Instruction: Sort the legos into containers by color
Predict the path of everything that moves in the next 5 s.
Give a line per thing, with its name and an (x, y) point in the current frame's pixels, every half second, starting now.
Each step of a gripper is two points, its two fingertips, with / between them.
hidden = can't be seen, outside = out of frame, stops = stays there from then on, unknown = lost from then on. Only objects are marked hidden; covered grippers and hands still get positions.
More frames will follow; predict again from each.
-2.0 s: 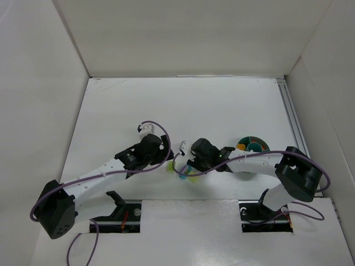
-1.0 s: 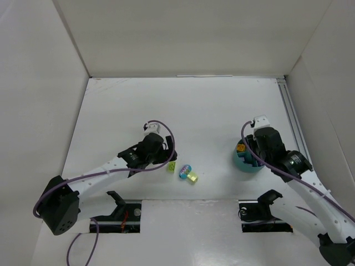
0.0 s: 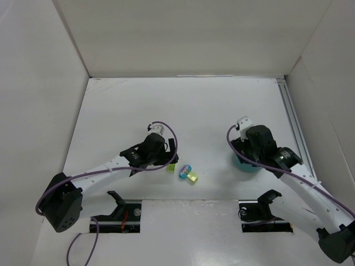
teal oval lego with printed face: (185, 171) (185, 171) (184, 173) (185, 168) (186, 162) (188, 158) (188, 153) (188, 145) (225, 138) (258, 134) (259, 141)
small lime square lego: (191, 176) hidden hidden hidden hidden hidden hidden hidden hidden (281, 138) (284, 140)
robot's left gripper: (159, 158)/(178, 157) (158, 155)/(177, 153) (155, 155)/(174, 152) (162, 153)/(180, 153) (185, 150)/(194, 158) (189, 155)/(192, 157) (183, 152)/(187, 154) (185, 142)/(190, 144) (234, 131)/(238, 134) (257, 131)/(261, 135) (258, 138)/(262, 141)
robot's right gripper: (237, 152)/(252, 143) (193, 181)/(197, 163) (189, 180)/(193, 170) (192, 174)/(194, 168) (193, 166)/(195, 158) (195, 163)/(198, 155) (201, 160)/(205, 152) (229, 147)/(236, 142) (271, 140)/(281, 140) (277, 141)/(286, 140) (279, 142)/(289, 141)

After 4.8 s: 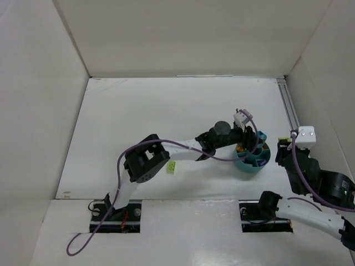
teal oval lego with printed face: (260, 139) (257, 145) (255, 148) (255, 149) hidden (255, 149) stops
small lime square lego: (284, 140) (284, 140) (283, 139) (267, 138) (217, 139) hidden (190, 141) (189, 141) (187, 137) (179, 126) hidden
robot's left gripper: (258, 136)/(262, 139) (255, 143)/(259, 147) (253, 142)/(260, 150) (224, 122)/(230, 127) (198, 130)/(204, 138) (191, 136)/(196, 143) (191, 139)/(196, 144) (193, 140)/(196, 142) (187, 137)/(190, 138) (178, 123)/(182, 124) (180, 125)/(185, 126)
robot's right gripper: (279, 142)/(289, 141) (279, 142)/(289, 141) (278, 142)/(288, 141) (267, 139)/(276, 137) (217, 143)/(221, 135) (191, 149)/(192, 141) (190, 147)/(192, 138) (191, 145)/(193, 137) (196, 147)/(198, 139) (211, 147)/(214, 140) (249, 133)/(256, 130)

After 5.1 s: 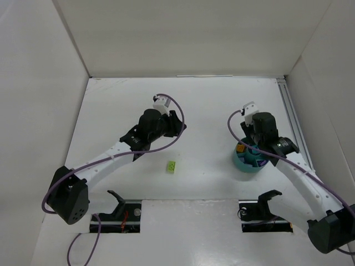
robot's left gripper: (180, 125)/(185, 125) (181, 124)/(186, 125) (183, 123)/(187, 124) (184, 122)/(188, 123) (185, 116)/(190, 117) (192, 120)/(197, 120) (190, 127)/(195, 127) (189, 129)/(194, 129) stops
robot's right gripper: (251, 133)/(257, 130) (256, 134)/(263, 131) (256, 134)/(263, 131) (256, 134)/(263, 131) (259, 137)/(266, 134) (247, 148)/(253, 145) (239, 156)/(245, 152) (237, 158)/(243, 154) (231, 164)/(237, 160) (233, 161)/(238, 156) (238, 157)/(245, 154)

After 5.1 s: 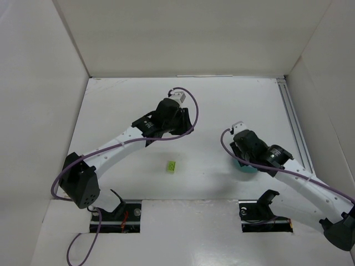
robot's left gripper: (187, 129)/(192, 129) (188, 128)/(193, 129) (189, 128)/(194, 129) (189, 128)/(194, 129) (196, 135)/(201, 136) (218, 144)/(223, 146) (234, 148)/(239, 151) (249, 151)/(254, 154) (250, 152)/(256, 156) (247, 150)/(258, 157) (180, 139)/(199, 139)
robot's right gripper: (240, 157)/(247, 153) (244, 154)/(251, 152) (241, 156)/(255, 150) (239, 155)/(259, 147) (250, 147)/(272, 142) (268, 150)/(292, 148) (270, 150)/(295, 149) (285, 145)/(312, 149) (286, 144)/(313, 149) (285, 144)/(312, 148) (275, 143)/(301, 143)

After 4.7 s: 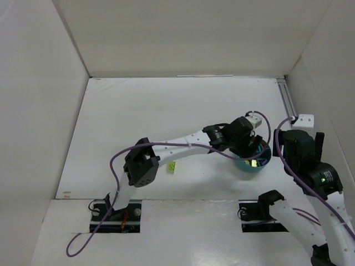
robot's left gripper: (239, 148)/(253, 156) (165, 147)/(183, 145) (159, 161)/(172, 159) (168, 164)/(177, 164) (177, 161)/(183, 161) (233, 138)/(237, 142) (254, 152)/(256, 158) (256, 149)/(258, 155) (253, 148)/(259, 159) (249, 144)/(259, 161) (227, 116)/(245, 131)
robot's right gripper: (283, 143)/(310, 146) (273, 143)/(298, 142) (268, 144)/(293, 141) (267, 145)/(291, 142) (267, 145)/(291, 143) (269, 142)/(294, 138) (275, 140)/(301, 133) (277, 142)/(303, 135) (276, 144)/(302, 136) (274, 143)/(300, 135) (275, 137)/(301, 132)

